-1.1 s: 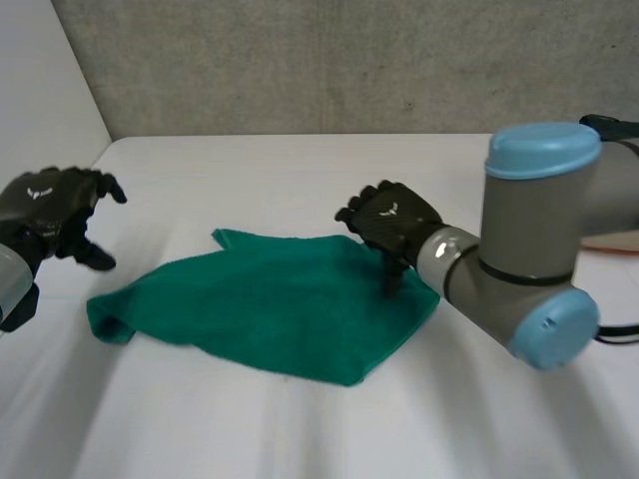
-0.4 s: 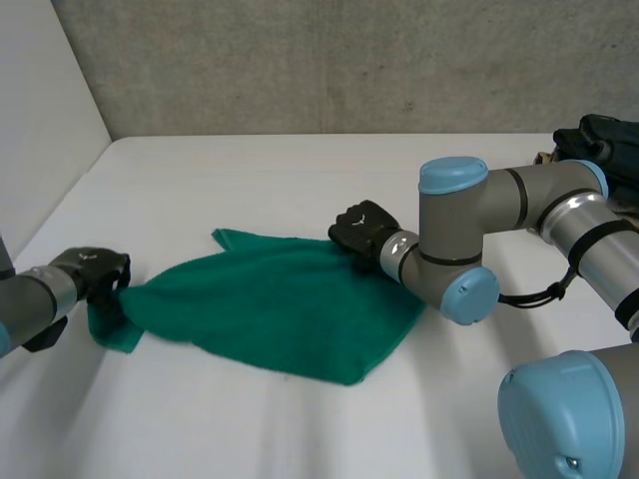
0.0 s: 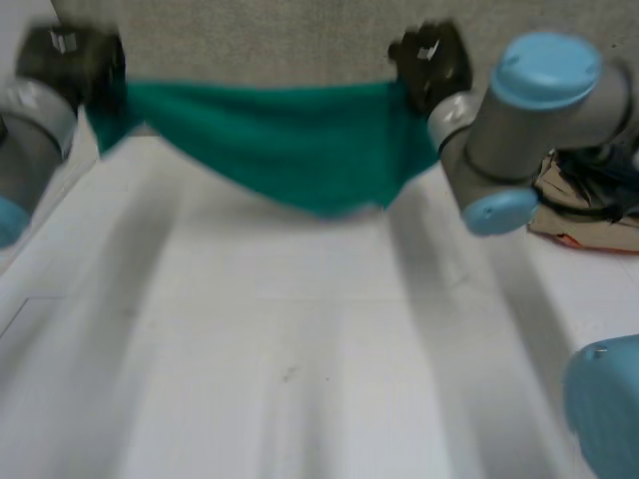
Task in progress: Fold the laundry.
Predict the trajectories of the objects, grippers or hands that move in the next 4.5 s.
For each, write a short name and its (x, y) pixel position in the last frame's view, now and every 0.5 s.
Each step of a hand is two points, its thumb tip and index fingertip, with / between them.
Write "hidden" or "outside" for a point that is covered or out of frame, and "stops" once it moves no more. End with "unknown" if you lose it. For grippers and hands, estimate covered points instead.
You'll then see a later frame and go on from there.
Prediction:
green towel: (285, 138) (319, 289) (324, 264) (310, 202) (317, 204) (334, 250) (333, 256) (332, 241) (321, 174) (309, 107)
left robot hand: (112, 108)/(122, 88) (172, 192)/(183, 170) (180, 122)/(199, 88) (142, 69)/(160, 35) (161, 174)/(178, 149) (172, 290)/(189, 251) (150, 297)/(167, 252) (151, 261)/(160, 245) (129, 196)/(139, 182) (107, 132)/(118, 119)
right robot hand: (415, 110)/(400, 84) (406, 372)/(357, 319) (406, 269)/(360, 194) (441, 148)/(429, 114) (478, 204)/(464, 179) (473, 308)/(456, 283) (480, 304)/(464, 280) (502, 258)/(488, 236) (499, 187)/(486, 163) (497, 116)/(484, 91)

